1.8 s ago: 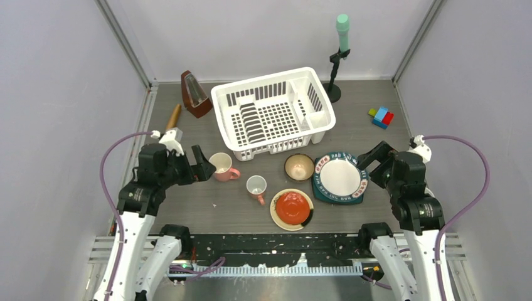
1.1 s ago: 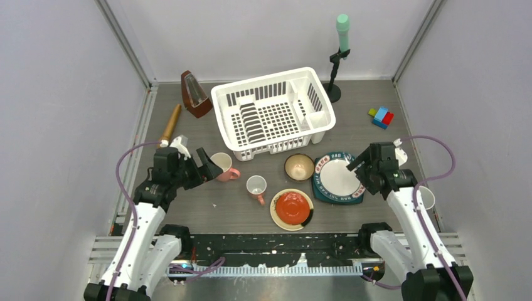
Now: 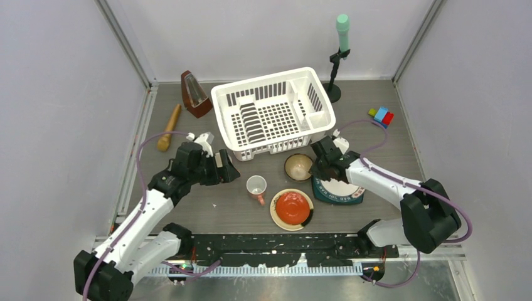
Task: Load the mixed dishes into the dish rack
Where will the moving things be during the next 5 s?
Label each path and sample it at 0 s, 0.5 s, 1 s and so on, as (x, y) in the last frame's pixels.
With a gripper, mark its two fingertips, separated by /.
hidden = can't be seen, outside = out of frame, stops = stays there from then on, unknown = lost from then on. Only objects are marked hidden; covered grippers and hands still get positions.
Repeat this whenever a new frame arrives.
brown patterned bowl: (299, 167) (298, 156) (290, 143) (282, 138) (283, 139) (281, 136) (267, 126) (261, 110) (265, 92) (262, 78) (261, 72)
robot's left gripper: (221, 176)/(239, 174) (232, 164)/(249, 170) (259, 141)/(264, 167) (281, 150)/(273, 168) (280, 150)/(276, 158) (279, 159)/(278, 161) (275, 142)/(275, 143) (266, 108)/(267, 108) (264, 84)/(263, 83) (259, 74)/(259, 74) (258, 68)/(257, 68)
robot's right gripper: (312, 172)/(314, 173) (316, 170)/(316, 170) (306, 145)/(306, 145) (296, 146)/(296, 146) (296, 146)/(297, 146) (293, 140)/(303, 143) (316, 111)/(333, 125) (305, 112)/(315, 120) (294, 96)/(295, 112) (294, 83)/(283, 106) (286, 75)/(271, 98)

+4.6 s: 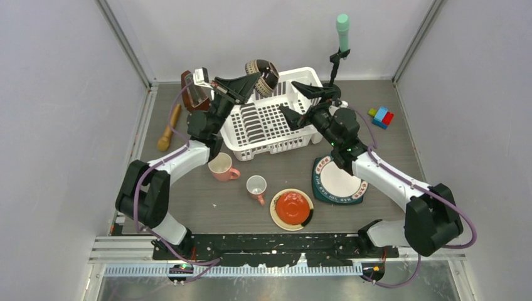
brown patterned bowl: (262, 76) (261, 72) (262, 72) (264, 74) (263, 75) (263, 82) (268, 86) (270, 95) (272, 102) (273, 109) (273, 110)
robot's left gripper: (259, 73)/(259, 72) (258, 68)/(257, 68) (259, 68)/(258, 68) (261, 70)/(261, 70) (261, 71)/(261, 71) (263, 78)/(262, 76) (262, 95)/(261, 89) (246, 108)/(255, 100) (225, 115)/(240, 110) (210, 123)/(227, 118) (208, 127)/(226, 123)
robot's right gripper: (292, 83)/(281, 105) (286, 74)/(271, 96) (285, 69)/(270, 92) (281, 71)/(268, 93) (278, 74)/(269, 92) (277, 81)/(268, 98) (283, 84)/(275, 101) (282, 95)/(282, 112) (278, 97)/(285, 111) stops

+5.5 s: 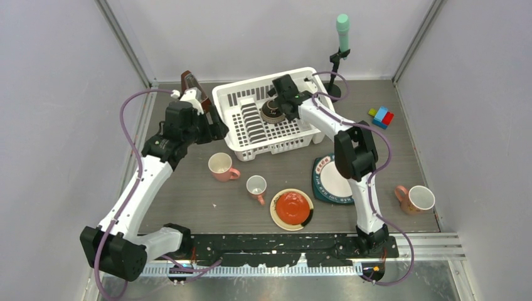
small pink cup: (257, 188) (257, 188) (257, 188) (256, 188) (256, 185) (252, 167) (251, 141) (256, 127) (254, 120) (275, 104) (279, 116)
robot's left gripper: (209, 132)/(227, 128) (227, 153)/(243, 153) (239, 177)/(253, 176) (241, 186)/(252, 185) (249, 181)/(250, 181) (244, 166)/(246, 166) (240, 136)/(241, 136) (248, 126)/(248, 126) (248, 120)/(250, 120) (225, 129)/(240, 125) (208, 151)/(226, 146)
robot's right gripper: (274, 95)/(287, 111) (276, 86)/(297, 95) (291, 119)/(313, 125) (294, 121)/(315, 127) (288, 139)/(307, 142) (279, 153)/(294, 157) (262, 146)/(270, 155) (252, 140)/(254, 146) (252, 135)/(252, 136) (275, 119)/(278, 119) (285, 126)/(288, 125)

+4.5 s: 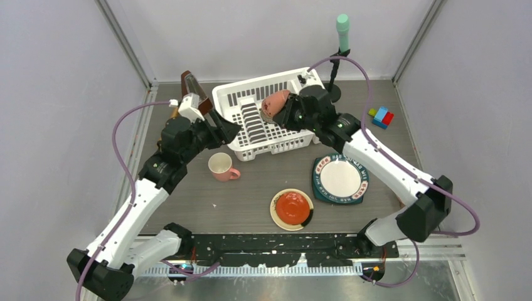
small pink cup: (275, 104) (279, 116) (282, 121) (285, 125) (287, 127) (288, 126) (292, 126) (299, 125) stops
large pink mug: (223, 167) (223, 167) (223, 167) (223, 167) (223, 167) (223, 167) (223, 167) (223, 167) (219, 166) (208, 157) (202, 133)
robot's left gripper: (225, 130)/(239, 126) (208, 151)/(226, 146) (203, 160)/(222, 154) (204, 164)/(224, 158) (203, 166)/(223, 159) (203, 167)/(222, 160) (200, 170)/(216, 162) (204, 171)/(218, 164) (211, 169)/(212, 169) (192, 160)/(193, 159) (182, 138)/(183, 138)
robot's right gripper: (276, 119)/(279, 119) (285, 126)/(288, 125) (284, 130)/(287, 129) (286, 131)/(289, 128) (290, 136)/(304, 125) (281, 118)/(296, 108) (286, 125)/(300, 115) (295, 133)/(311, 122) (292, 120)/(312, 109) (284, 108)/(307, 101) (277, 113)/(298, 109)

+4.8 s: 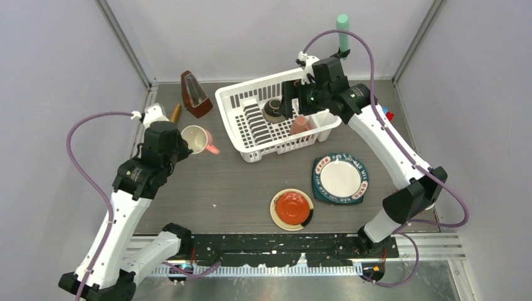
large pink mug: (197, 140) (214, 117) (243, 101) (251, 89) (254, 85) (255, 89) (281, 89) (308, 88) (325, 89) stops
robot's left gripper: (183, 143)/(184, 142) (198, 118)/(199, 118) (228, 100)/(229, 100) (236, 89)/(236, 89) (241, 85)/(242, 85) (240, 90)/(245, 91) (221, 92)/(236, 94) (200, 118)/(223, 111) (203, 137)/(227, 130) (213, 138)/(234, 129) (220, 136)/(229, 131)
robot's right gripper: (279, 112)/(301, 107) (267, 119)/(285, 119) (256, 111)/(263, 121) (253, 97)/(252, 110) (252, 104)/(251, 107) (253, 107)/(253, 109) (279, 104)/(280, 106) (304, 107)/(307, 108) (325, 102)/(329, 103) stops

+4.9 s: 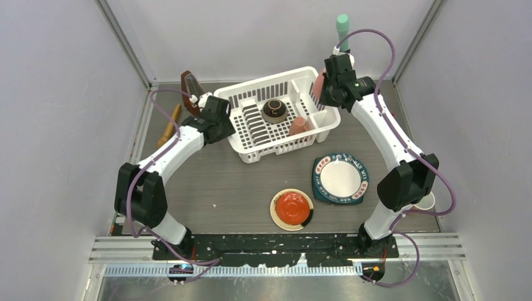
brown patterned bowl: (274, 111) (266, 118) (265, 121) stops
small pink cup: (298, 126) (290, 135) (289, 138) stops
large pink mug: (326, 87) (324, 88) (311, 91) (299, 96) (299, 106) (300, 113) stops
white dish rack: (277, 113) (268, 121) (266, 124) stops
robot's left gripper: (220, 136)/(230, 131) (215, 141)/(219, 140) (212, 148)/(216, 146) (209, 149)/(218, 146) (208, 149)/(217, 146) (208, 149)/(217, 146) (208, 149)/(217, 146) (207, 149)/(216, 146) (202, 145)/(213, 142) (186, 136)/(212, 131) (188, 143)/(215, 140)
robot's right gripper: (323, 100)/(326, 101) (322, 101)/(326, 102) (315, 101)/(318, 102) (297, 111)/(300, 111) (299, 119)/(302, 119) (299, 125)/(303, 125) (296, 124)/(312, 122) (295, 117)/(316, 115) (298, 108)/(321, 107) (307, 95)/(333, 99) (341, 106)/(368, 115)

